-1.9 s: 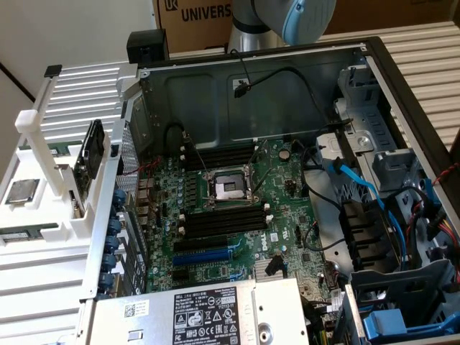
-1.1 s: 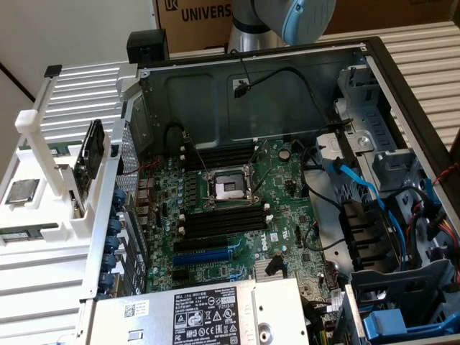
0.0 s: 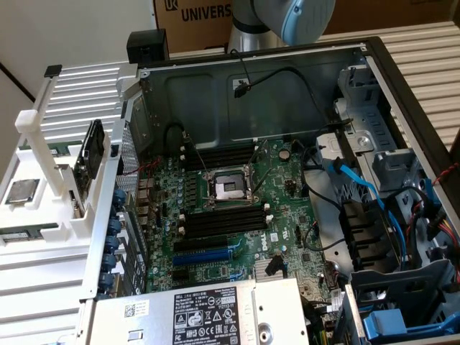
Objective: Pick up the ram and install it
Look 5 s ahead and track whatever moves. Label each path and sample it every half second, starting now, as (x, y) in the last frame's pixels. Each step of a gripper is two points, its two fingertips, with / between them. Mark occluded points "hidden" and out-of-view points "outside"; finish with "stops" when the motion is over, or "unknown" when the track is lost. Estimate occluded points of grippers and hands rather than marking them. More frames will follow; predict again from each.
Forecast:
black robot gripper: outside outside outside outside outside outside (0, 207)/(4, 199) (3, 209)/(7, 201) (5, 211)/(10, 203) (8, 213)/(12, 205) (9, 215)/(14, 207)

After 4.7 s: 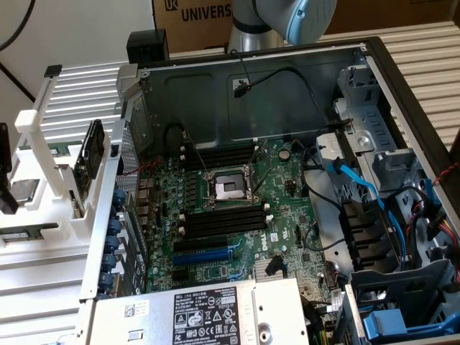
black robot gripper: (9, 213)/(14, 206) (9, 215)/(14, 207) (9, 217)/(14, 208) (8, 219)/(14, 209) (8, 221)/(14, 210) (8, 222)/(15, 210) (9, 222)/(15, 211) (11, 223)/(16, 211) (14, 225)/(20, 213) (17, 227)/(22, 215) (19, 229)/(24, 217)

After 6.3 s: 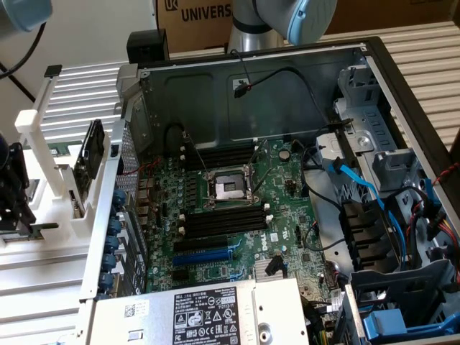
green RAM stick: (21, 233) (21, 233) (21, 233) (21, 233) (21, 233) (21, 233) (21, 232) (20, 230) (18, 225) (16, 218) (7, 207)
black robot gripper: (25, 234)/(30, 222) (27, 235)/(31, 222) (28, 236)/(33, 223) (30, 236)/(33, 224) (31, 236)/(34, 226) (31, 235)/(33, 229) (32, 232)/(32, 229) (30, 229)/(31, 226) (27, 224)/(28, 221) (22, 218)/(24, 214) (13, 206)/(15, 202)

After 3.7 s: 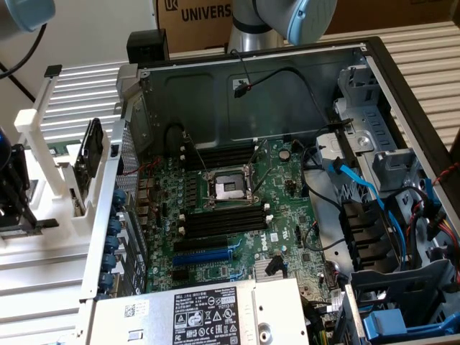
green RAM stick: (20, 229) (17, 222) (12, 214) (4, 202) (0, 188) (0, 173) (0, 158) (0, 139) (0, 122) (0, 120) (9, 115)
black robot gripper: (29, 228)/(30, 225) (25, 222)/(26, 218) (18, 213)/(20, 209) (9, 202)/(11, 197) outside outside outside outside outside (2, 115)/(5, 111) (13, 111)/(15, 107)

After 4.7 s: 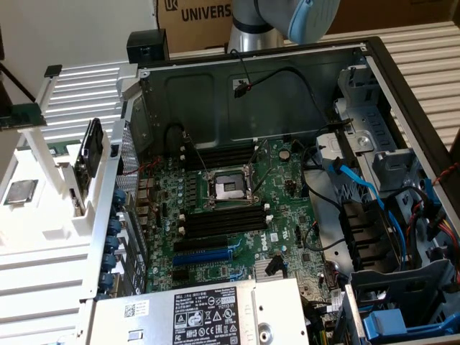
green RAM stick: (0, 119) (15, 112) (29, 105) (44, 98) (60, 91) (76, 87) (97, 83) (120, 80) (139, 79) (158, 77) (176, 75)
black robot gripper: (2, 115)/(5, 111) (19, 108)/(22, 104) (37, 101)/(39, 97) (54, 95)/(56, 90) (71, 88)/(73, 84) (88, 84)/(90, 79) (109, 80)/(111, 76) (133, 78)/(134, 73) (152, 76)/(153, 71) (171, 74)/(172, 69) (190, 72)/(191, 67)

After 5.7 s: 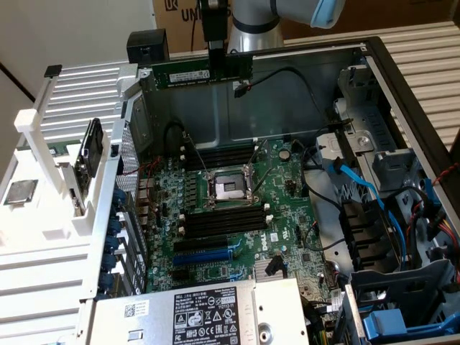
green RAM stick: (203, 72) (211, 74) (217, 78) (218, 85) (218, 92) (219, 96) (219, 98) (219, 101) (220, 104) (221, 108) (221, 112)
black robot gripper: (217, 69)/(217, 65) (225, 72)/(225, 67) (232, 75)/(232, 71) (233, 83)/(233, 78) (233, 90)/(233, 86) (234, 93)/(234, 89) (234, 96)/(234, 92) (234, 99)/(234, 95) (234, 102)/(234, 97) (235, 106)/(235, 101) (235, 110)/(235, 106)

